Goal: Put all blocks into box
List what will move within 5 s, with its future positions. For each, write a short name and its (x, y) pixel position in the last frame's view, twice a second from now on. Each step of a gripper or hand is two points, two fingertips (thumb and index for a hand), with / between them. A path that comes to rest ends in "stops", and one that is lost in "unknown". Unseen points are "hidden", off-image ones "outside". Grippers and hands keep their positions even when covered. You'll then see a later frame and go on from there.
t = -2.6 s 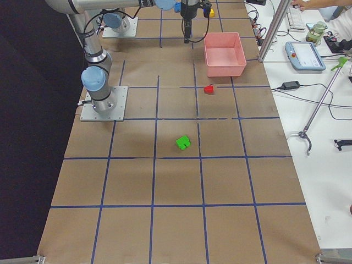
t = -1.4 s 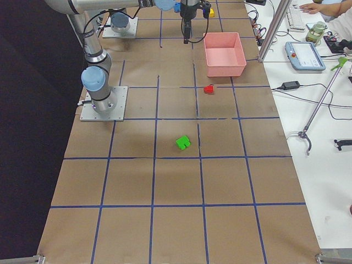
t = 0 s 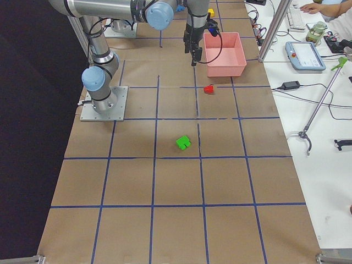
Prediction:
green block: (183, 142) (183, 142) (183, 142) (183, 142) (183, 142) (183, 142) (183, 142) (183, 142) (184, 141) (185, 140) (192, 124)
blue block: (179, 7) (179, 7) (183, 7) (198, 10) (214, 13) (217, 27) (218, 42) (219, 56) stops
robot's left gripper: (181, 2)/(184, 7) (181, 6)/(183, 9) (183, 5)/(184, 7) (203, 0)/(203, 3) (218, 10)/(217, 13) (226, 28)/(225, 31) (227, 26)/(224, 34) (219, 8)/(219, 16) (209, 0)/(207, 6) (210, 2)/(204, 7) (213, 9)/(204, 11)
robot's right gripper: (186, 59)/(194, 72) (178, 86)/(191, 98) (179, 112)/(194, 123) (182, 129)/(195, 140) (181, 131)/(193, 142) (180, 134)/(193, 144) (178, 136)/(190, 146) (176, 137)/(188, 147) (178, 139)/(186, 147) (181, 139)/(189, 146) (188, 122)/(197, 129)

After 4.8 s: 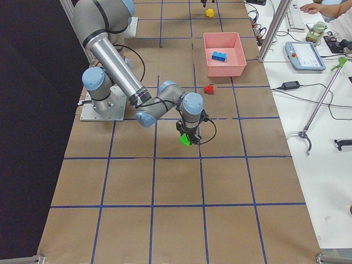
green block: (186, 139) (203, 98) (210, 61) (212, 49) (212, 53) (211, 60) hidden hidden hidden hidden hidden
yellow block: (210, 13) (210, 13) hidden hidden hidden hidden hidden (218, 9) (217, 21) (215, 33) (214, 44)
robot's left gripper: (213, 6)/(204, 10) (212, 12)/(203, 14) (214, 11)/(204, 14) (214, 12)/(205, 15) (211, 14)/(205, 16) (211, 10)/(205, 12) (214, 6)/(208, 8) (222, 15)/(214, 17) (221, 31)/(215, 35) (221, 35)/(215, 40) (217, 21)/(208, 26)
robot's right gripper: (185, 132)/(193, 139) (200, 97)/(209, 104) (208, 59)/(215, 66) (211, 46)/(216, 52) (215, 48)/(220, 55) (218, 49)/(226, 58) (220, 68)/(228, 78) (210, 80)/(214, 92) (208, 78)/(210, 90) (208, 82)/(210, 93) (208, 87)/(210, 94)

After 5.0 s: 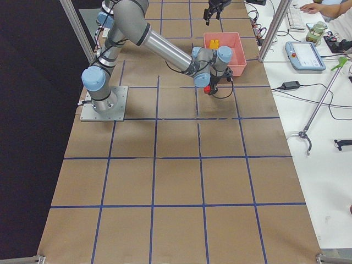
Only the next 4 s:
red block: (208, 89) (212, 80) (215, 71) (214, 57) (215, 52) (218, 58) (220, 62) stops
human hand: (304, 12)/(300, 8) (304, 12)/(300, 8) (304, 12)/(300, 8) (310, 17)/(306, 15) (313, 21)/(309, 20) (312, 22)/(308, 21) stops
robot's left gripper: (217, 21)/(208, 27) (208, 3)/(200, 8) outside/(188, 1) outside stops
robot's right gripper: (208, 87)/(210, 94) (210, 90)/(212, 94) (216, 74)/(218, 78) (214, 54)/(215, 58) (217, 50)/(217, 54) (220, 47)/(221, 56) (215, 42)/(216, 52) (199, 41)/(199, 52) (185, 38)/(184, 48)

